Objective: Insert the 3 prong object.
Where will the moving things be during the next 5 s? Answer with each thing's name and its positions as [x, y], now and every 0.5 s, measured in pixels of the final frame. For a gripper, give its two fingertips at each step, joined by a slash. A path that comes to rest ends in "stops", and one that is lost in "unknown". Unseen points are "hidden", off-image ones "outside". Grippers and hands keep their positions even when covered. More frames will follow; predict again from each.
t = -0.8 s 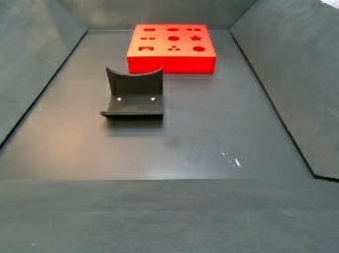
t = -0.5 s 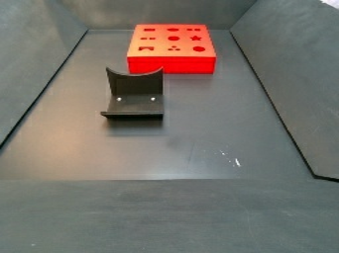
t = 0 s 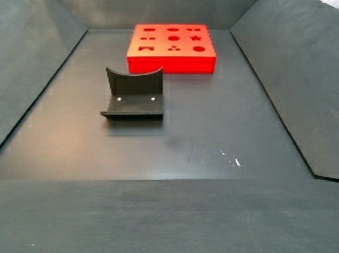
brown three-prong peg: hidden hidden [173, 10] [172, 13] [172, 16] [172, 20] [174, 17] [170, 18] [167, 24] [172, 22] [176, 24]
robot gripper: outside outside outside outside [163, 6]/[180, 4] [163, 13]/[180, 12] [166, 10]/[183, 7] [162, 11]/[178, 9] [159, 18]/[176, 17] [164, 17]/[180, 15] [168, 20]/[184, 17]

